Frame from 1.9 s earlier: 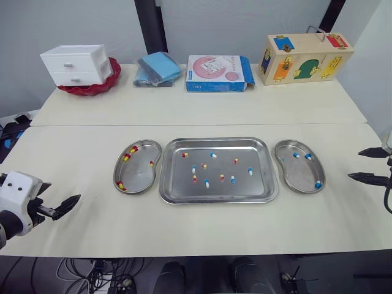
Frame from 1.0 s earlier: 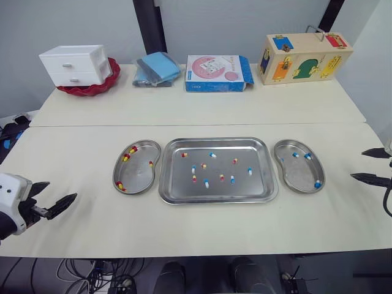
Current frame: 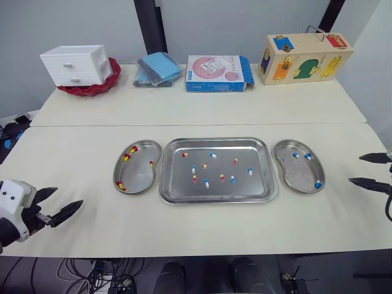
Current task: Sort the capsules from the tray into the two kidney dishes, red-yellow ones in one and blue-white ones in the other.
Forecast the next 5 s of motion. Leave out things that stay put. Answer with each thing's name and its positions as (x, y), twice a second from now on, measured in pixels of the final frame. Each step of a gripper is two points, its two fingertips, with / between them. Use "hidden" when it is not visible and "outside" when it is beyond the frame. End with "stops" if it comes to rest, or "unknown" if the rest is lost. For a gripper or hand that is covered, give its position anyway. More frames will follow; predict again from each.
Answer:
left gripper: (58, 188)/(83, 200) (50, 178)/(78, 190) (50, 180)/(78, 194) (84, 171)/(105, 186) (126, 158)/(139, 175) (168, 145)/(173, 163) (180, 147)/(184, 160) (190, 148)/(193, 159) (192, 153)/(194, 156) (164, 139)/(165, 142) (146, 151)/(148, 154)
right gripper: (358, 158)/(348, 179) (365, 159)/(354, 180) (335, 169)/(328, 197) (314, 173)/(306, 203) (294, 176)/(285, 206) (275, 179)/(263, 209) (272, 177)/(258, 208) (269, 176)/(254, 208) (269, 175)/(254, 205) (264, 177)/(252, 209) (252, 183)/(241, 214)

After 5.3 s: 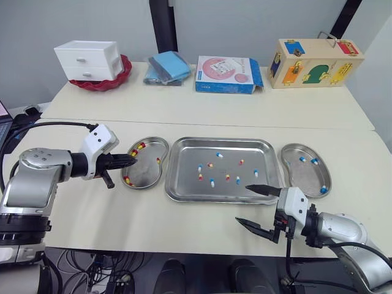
left gripper: (135, 158)/(137, 161) (134, 152)/(143, 166) (111, 160)/(128, 178) (88, 202)/(113, 214) (94, 203)/(118, 218) (100, 205)/(123, 221) (158, 173)/(172, 198) (188, 167)/(193, 185) (194, 169)/(197, 186) stops
right gripper: (245, 187)/(235, 217) (246, 186)/(235, 215) (265, 190)/(253, 219) (333, 197)/(319, 223) (315, 197)/(302, 226) (296, 197)/(285, 228) (282, 194)/(270, 225) (278, 199)/(266, 229) (278, 200)/(265, 229) (280, 201)/(267, 231) (282, 202)/(269, 233)

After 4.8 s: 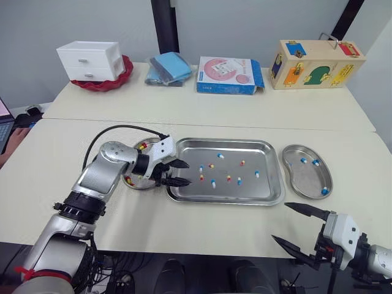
red-yellow capsule: (202, 178) (202, 178) (202, 178) (202, 178) hidden hidden (135, 170) (130, 173) stops
left gripper: (190, 167)/(192, 182) (200, 170)/(202, 187) (202, 173)/(203, 184) (203, 175)/(204, 182) (169, 162)/(171, 167) (138, 159)/(143, 164) (131, 156)/(149, 173) (117, 157)/(137, 175) (95, 195)/(120, 206) (116, 200)/(139, 217) (142, 190)/(161, 213)
right gripper: (284, 203)/(271, 235) (279, 199)/(265, 230) (278, 200)/(263, 230) (277, 200)/(262, 230) (269, 197)/(256, 228) (255, 190)/(244, 223) (251, 188)/(240, 221) (254, 186)/(241, 217) (303, 200)/(291, 229) (319, 208)/(307, 237) (276, 191)/(263, 220)

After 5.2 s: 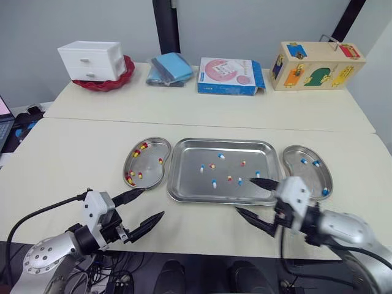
blue-white capsule: (202, 168) (200, 168) (197, 167) hidden hidden hidden hidden (294, 179) (295, 179) (297, 181) (298, 182)
left gripper: (146, 189)/(165, 211) (153, 187)/(171, 210) (152, 186)/(171, 208) (151, 186)/(170, 209) (150, 189)/(168, 214) (168, 185)/(179, 217) (172, 185)/(182, 218) (173, 179)/(184, 213) (148, 187)/(163, 213) (92, 211)/(112, 230) (130, 206)/(145, 232)
right gripper: (249, 179)/(235, 206) (205, 163)/(192, 175) (200, 164)/(193, 175) (196, 167)/(192, 172) (196, 169)/(193, 172) (240, 162)/(239, 165) (307, 173)/(304, 175) (322, 169)/(298, 172) (304, 179)/(285, 202) (311, 201)/(302, 230) (292, 205)/(284, 236)

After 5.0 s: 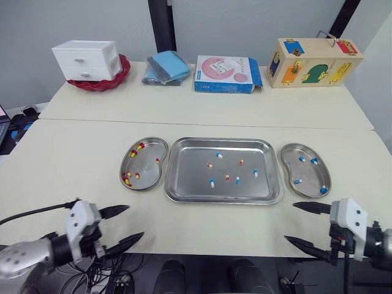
blue-white capsule: (212, 183) (211, 183) (212, 183) (211, 183) hidden hidden hidden (298, 187) stops
left gripper: (130, 206)/(145, 232) (162, 193)/(176, 219) (166, 187)/(180, 214) (167, 183)/(181, 212) (174, 184)/(185, 215) (181, 184)/(189, 218) (174, 181)/(185, 212) (167, 178)/(181, 207) (159, 173)/(175, 200) (151, 167)/(167, 192) (143, 162)/(160, 185)
right gripper: (292, 205)/(284, 236) (244, 179)/(232, 202) (216, 176)/(206, 190) (220, 178)/(215, 186) (258, 176)/(254, 181) (296, 173)/(293, 176) (309, 174)/(295, 181) (322, 175)/(298, 186) (311, 180)/(289, 197) (295, 187)/(277, 208) (279, 194)/(265, 219)

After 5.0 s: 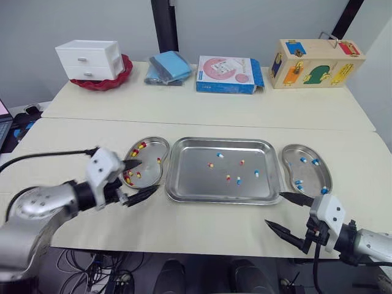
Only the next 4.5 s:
red-yellow capsule: (211, 165) hidden hidden hidden hidden hidden (157, 167) (156, 169) (156, 171) (155, 173)
left gripper: (143, 162)/(160, 185) (168, 162)/(180, 179) (193, 162)/(200, 172) (207, 160)/(211, 165) (180, 153)/(184, 156) (156, 148)/(163, 152) (136, 147)/(153, 154) (123, 166)/(141, 176) (110, 185)/(129, 199) (97, 205)/(118, 222)
right gripper: (279, 194)/(265, 219) (279, 195)/(263, 220) (279, 197)/(261, 221) (276, 198)/(257, 221) (260, 194)/(245, 222) (246, 191)/(234, 222) (236, 189)/(226, 221) (261, 191)/(249, 219) (286, 192)/(272, 218) (311, 194)/(295, 217)

